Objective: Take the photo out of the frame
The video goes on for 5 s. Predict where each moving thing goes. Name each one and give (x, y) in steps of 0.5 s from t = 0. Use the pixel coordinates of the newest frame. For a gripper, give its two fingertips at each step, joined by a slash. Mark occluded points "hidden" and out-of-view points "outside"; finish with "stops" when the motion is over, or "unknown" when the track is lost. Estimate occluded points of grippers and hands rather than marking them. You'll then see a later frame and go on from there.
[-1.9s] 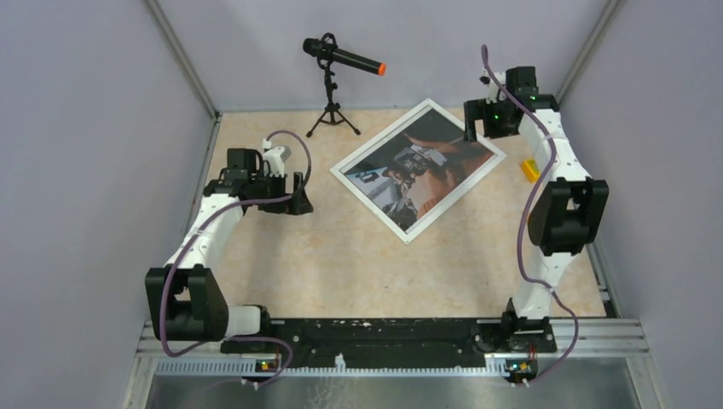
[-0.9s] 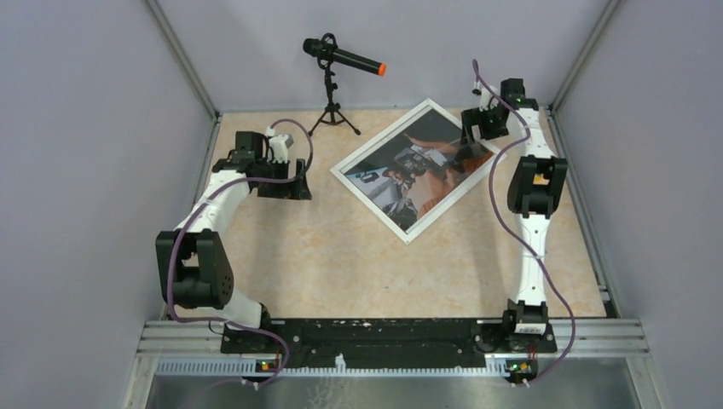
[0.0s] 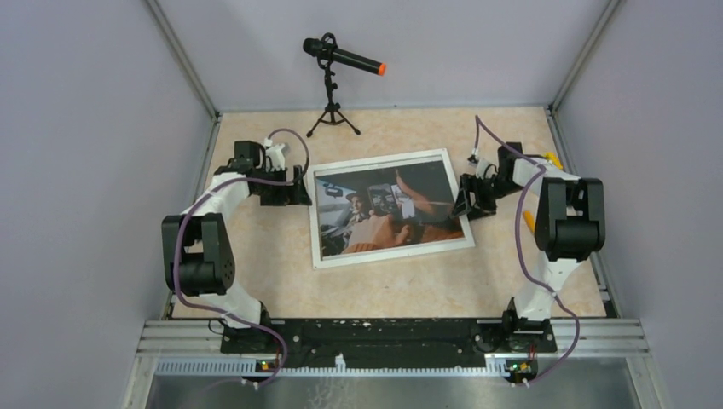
white picture frame with photo: (391, 208) (376, 212) (376, 212) (379, 210) (383, 210) (389, 207) (408, 198) (430, 176) (403, 169) (369, 196) (376, 208)
robot's left gripper: (289, 204)/(311, 203) (367, 230)/(371, 258) (380, 250)/(380, 273) (385, 258)/(385, 258) (395, 253)/(395, 255) (391, 240)/(392, 256) (337, 163)/(358, 192) (290, 154)/(320, 171) (234, 148)/(267, 149) (226, 155)/(258, 153) (235, 180)/(266, 177)
robot's right gripper: (451, 216)/(464, 219) (442, 217)/(457, 222) (449, 219)/(467, 228) (451, 220)/(467, 231) (443, 215)/(449, 230) (441, 221)/(442, 224) (461, 201)/(463, 203) (487, 179)/(491, 179) (473, 155)/(478, 149) (423, 217)/(423, 209) (414, 242)/(414, 235)

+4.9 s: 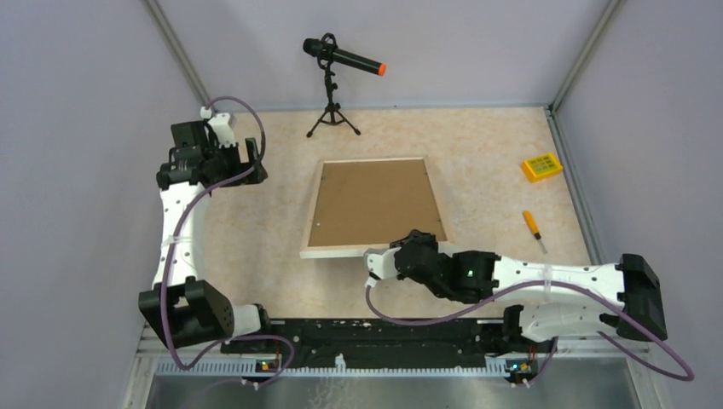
white picture frame with photo: (376, 206) (376, 222) stops
orange-handled screwdriver: (534, 230) (534, 230) hidden (534, 230) (534, 230) (535, 228) (471, 199) (400, 182) hidden hidden (336, 166)
robot's left gripper: (235, 177)/(265, 174) (241, 189)/(271, 188) (262, 193)/(287, 199) (309, 191)/(328, 206) (316, 177)/(335, 191) (317, 174)/(336, 187) (324, 159)/(343, 168) (347, 183)/(358, 180) (373, 197)/(379, 194) (379, 199)/(379, 198) (345, 166)/(347, 166)
robot's right gripper: (413, 238)/(413, 232) (411, 289)/(405, 260) (403, 256)/(409, 221) (491, 224)/(518, 210) (530, 233)/(551, 226) (537, 235)/(540, 233) (504, 194)/(505, 193) (410, 188)/(410, 186) (383, 199)/(384, 198) (380, 201)/(380, 199) (404, 242)/(409, 213)

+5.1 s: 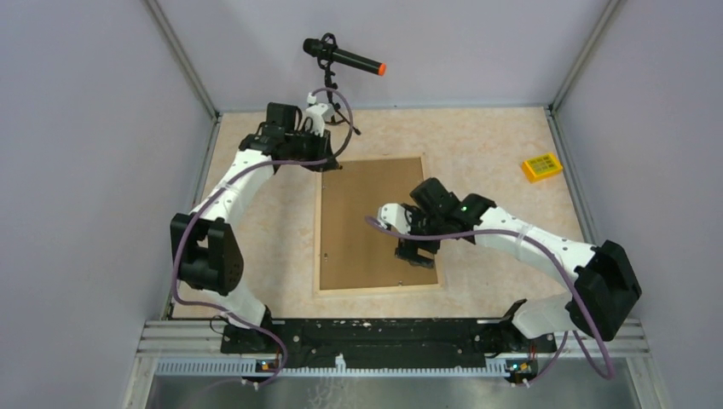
orange-handled screwdriver: (336, 166) hidden hidden hidden (321, 181) (321, 181) (321, 181) (313, 209) (304, 207) (307, 181) (307, 174)
robot's left gripper: (336, 165)/(338, 166) (319, 166)/(322, 167) (319, 171)/(322, 173) (320, 177)/(322, 179) (322, 181)/(324, 183) (323, 183)/(326, 184) (323, 183)/(325, 183) (308, 212)/(310, 214) (304, 203)/(306, 204) (308, 173)/(311, 174) (307, 172)/(309, 173)
robot's right gripper: (411, 262)/(414, 234) (414, 290)/(415, 262) (411, 291)/(412, 265) (408, 289)/(409, 264) (407, 289)/(409, 264) (407, 289)/(409, 264) (401, 289)/(404, 264) (400, 288)/(404, 263) (396, 220)/(413, 202) (413, 210)/(433, 204) (426, 209)/(427, 209)

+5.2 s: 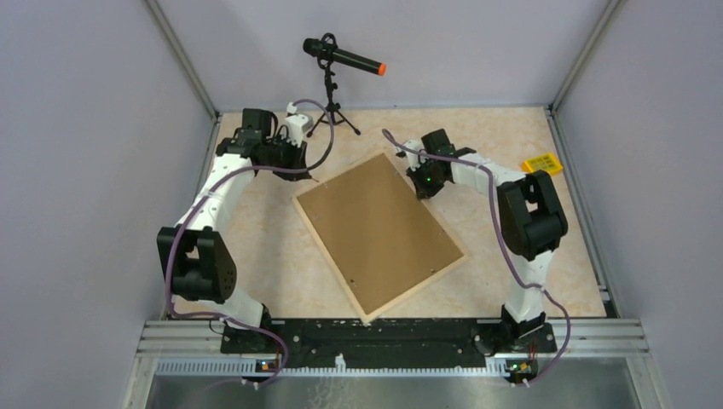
orange-handled screwdriver: (306, 174) (303, 189) hidden hidden hidden hidden hidden hidden (311, 202) (322, 192) (340, 176)
robot's left gripper: (305, 174)/(308, 175) (302, 195)/(304, 197) (305, 206)/(306, 209) (307, 207)/(309, 210) (307, 211)/(308, 214) (309, 217)/(310, 220) (311, 219)/(312, 222) (315, 219)/(317, 222) (330, 229)/(332, 231) (316, 184)/(318, 185) (344, 174)/(346, 175)
robot's right gripper: (420, 195)/(421, 195) (395, 177)/(396, 176) (391, 180)/(397, 167) (395, 180)/(401, 171) (396, 179)/(401, 173) (397, 177)/(398, 176) (397, 178)/(399, 176) (397, 178)/(398, 176) (395, 178)/(397, 176) (389, 181)/(391, 179) (384, 186)/(392, 178)

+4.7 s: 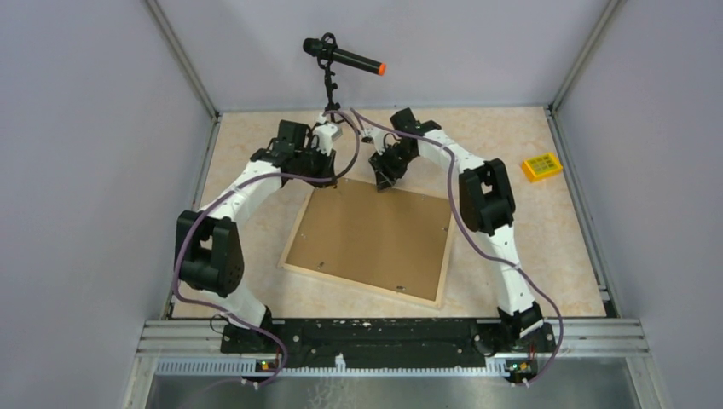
orange-handled screwdriver: (332, 183) (343, 173) (343, 172) (343, 172) (347, 173) (342, 173) hidden hidden hidden hidden hidden
robot's left gripper: (333, 181)/(335, 182) (344, 169)/(347, 170) (344, 167)/(347, 168) (345, 167)/(348, 168) (351, 171)/(354, 172) (343, 168)/(345, 169) (335, 170)/(338, 171) (335, 177)/(337, 179) (339, 173)/(341, 175) (339, 175)/(341, 177) (339, 180)/(340, 183)
robot's right gripper: (379, 189)/(384, 182) (392, 186)/(400, 179) stops

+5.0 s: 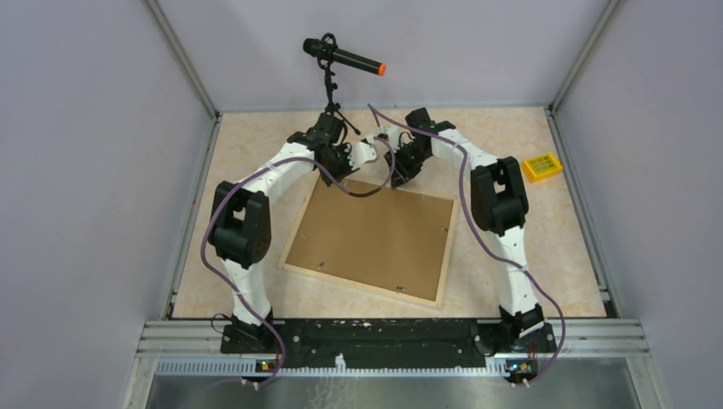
robot's left gripper: (339, 180)/(340, 183) (357, 189)/(359, 192) (411, 184)/(413, 187) (422, 190)/(424, 192) (417, 190)/(418, 192) (413, 190)/(414, 193) (419, 188)/(420, 191) (422, 193)/(423, 196) (413, 195)/(413, 198) (400, 197)/(400, 200) (395, 202)/(396, 205)
robot's right gripper: (394, 187)/(398, 183) (398, 177)/(408, 170) (447, 193)/(459, 192) (446, 198)/(456, 198) stops

